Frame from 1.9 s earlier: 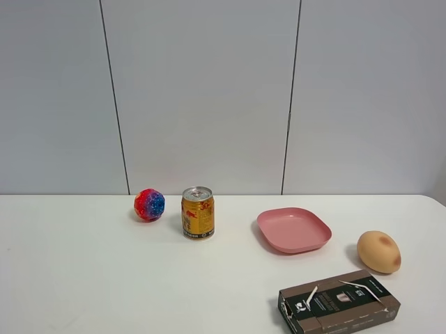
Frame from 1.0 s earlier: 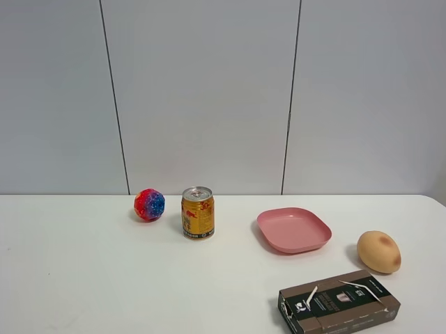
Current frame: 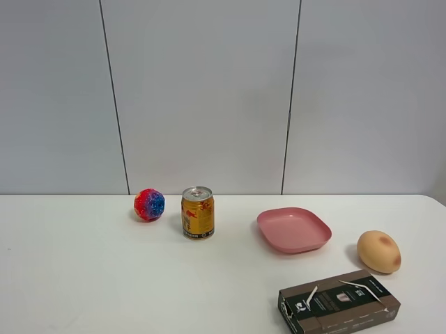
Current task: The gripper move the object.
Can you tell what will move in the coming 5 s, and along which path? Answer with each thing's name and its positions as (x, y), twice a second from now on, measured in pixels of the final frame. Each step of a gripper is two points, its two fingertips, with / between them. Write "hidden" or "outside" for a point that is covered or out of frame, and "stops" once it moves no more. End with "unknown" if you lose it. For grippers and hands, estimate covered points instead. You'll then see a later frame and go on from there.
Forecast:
red and blue ball: (149, 205) (149, 205) (149, 205) (149, 205) (149, 205) (149, 205) (150, 205) (150, 205) (151, 205) (151, 205) (148, 118)
black robot gripper: outside (169, 29)/(231, 32) (128, 136)/(177, 122) (129, 186)/(171, 169) (132, 203)/(172, 185) (136, 212)/(174, 194) (139, 217)/(173, 200) (142, 219)/(168, 204) (144, 221)/(164, 207) (145, 221)/(163, 208) (135, 131)/(161, 121)

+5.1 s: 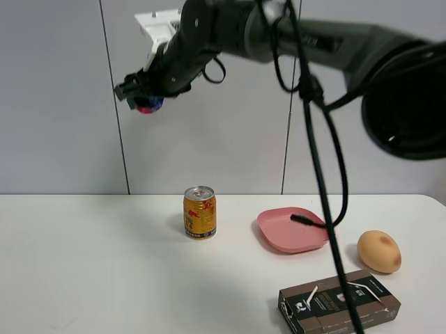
red and blue ball: (147, 97) (196, 30) hidden hidden (441, 79) (408, 152) (377, 184) (358, 203) (355, 208) (353, 211) (354, 213)
black robot gripper: (132, 109)/(161, 99) (180, 37)/(215, 30) outside outside (421, 90)/(444, 90) (384, 162)/(427, 160) (357, 191)/(395, 193) (339, 210)/(375, 214) (336, 213)/(371, 217) (334, 217)/(369, 221) (332, 220)/(370, 224)

